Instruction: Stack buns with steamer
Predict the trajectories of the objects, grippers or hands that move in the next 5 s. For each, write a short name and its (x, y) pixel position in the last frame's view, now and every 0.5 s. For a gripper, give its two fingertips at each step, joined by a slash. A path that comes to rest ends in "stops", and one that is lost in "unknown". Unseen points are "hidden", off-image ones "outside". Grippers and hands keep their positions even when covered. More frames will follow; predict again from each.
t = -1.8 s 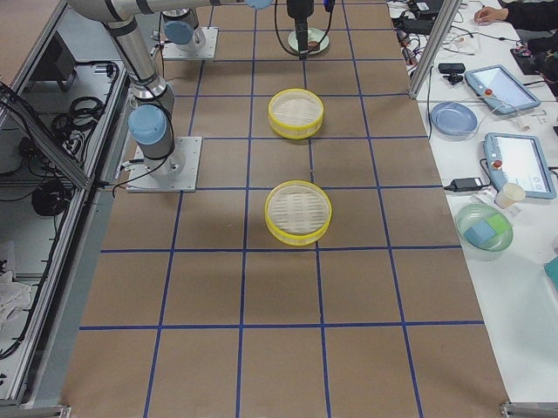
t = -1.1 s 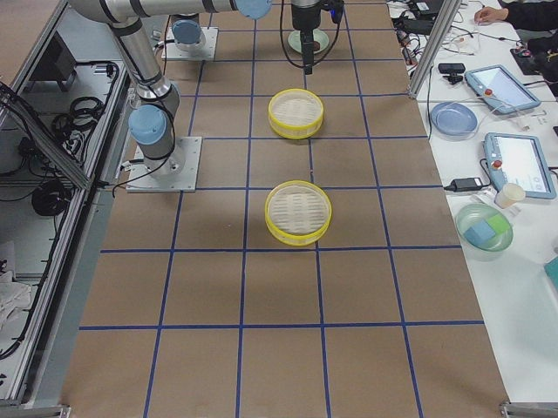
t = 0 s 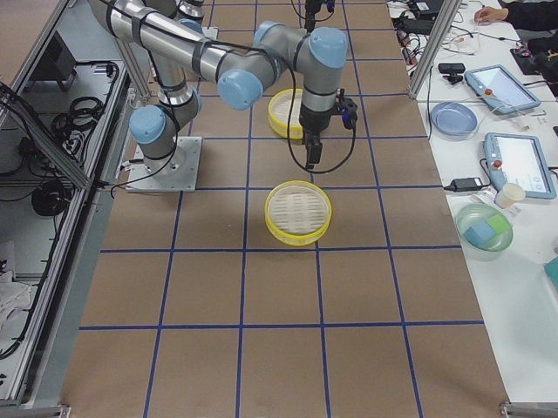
yellow steamer tray: (298, 212) (298, 212) (298, 212) (298, 212) (298, 205) (297, 194) (296, 183) (295, 166) (294, 144) (293, 124) (295, 114)
left gripper: (310, 169)/(311, 163) (306, 211)/(308, 203) (302, 251)/(304, 241) (300, 249)/(301, 243) (299, 239)/(300, 234) (300, 226)/(300, 221) (300, 213)/(301, 207) (299, 193)/(300, 188) (297, 169)/(298, 165) (296, 147)/(297, 143) (297, 135)/(298, 131)
right gripper: (309, 31)/(310, 27) (308, 33)/(309, 29) (308, 35)/(309, 30) (311, 32)/(312, 29) (308, 45)/(309, 41) (301, 65)/(302, 61) (295, 85)/(296, 82) (292, 94)/(293, 91) (292, 97)/(293, 92) (293, 97)/(294, 92) (301, 76)/(302, 72)

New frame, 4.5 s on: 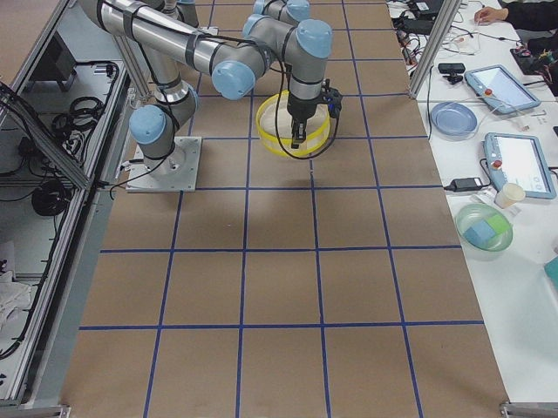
yellow steamer tray: (293, 125) (295, 115) (296, 106) stops
left gripper: (296, 148)/(296, 144) (297, 136)/(298, 132) (299, 124)/(300, 121) (300, 115)/(301, 112) (298, 117)/(299, 114) (297, 119)/(298, 116) (297, 121)/(298, 116) (299, 123)/(300, 116) (300, 113)/(301, 106) (301, 91)/(301, 85) (301, 78)/(301, 73)
right gripper: (292, 98)/(293, 94) (300, 78)/(301, 74) (308, 58)/(309, 54) (315, 42)/(316, 38) (316, 41)/(317, 36) (316, 39)/(317, 35) (315, 44)/(316, 40) (314, 46)/(315, 42) (312, 46)/(313, 42) (308, 45)/(309, 41) (304, 53)/(305, 49)

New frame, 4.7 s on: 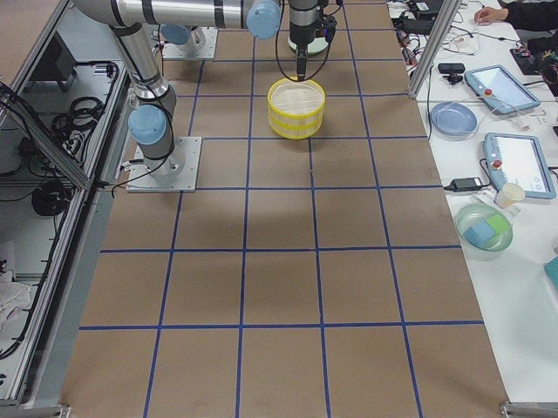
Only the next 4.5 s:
left gripper: (301, 81)/(301, 76) (300, 76)/(300, 71) (300, 71)/(300, 66) (299, 66)/(299, 61) stops
right gripper: (306, 44)/(307, 41) (302, 60)/(303, 56) (298, 76)/(298, 71) (294, 91)/(294, 86) (296, 91)/(295, 84) (298, 73)/(298, 67) (302, 44)/(302, 39) outside outside outside

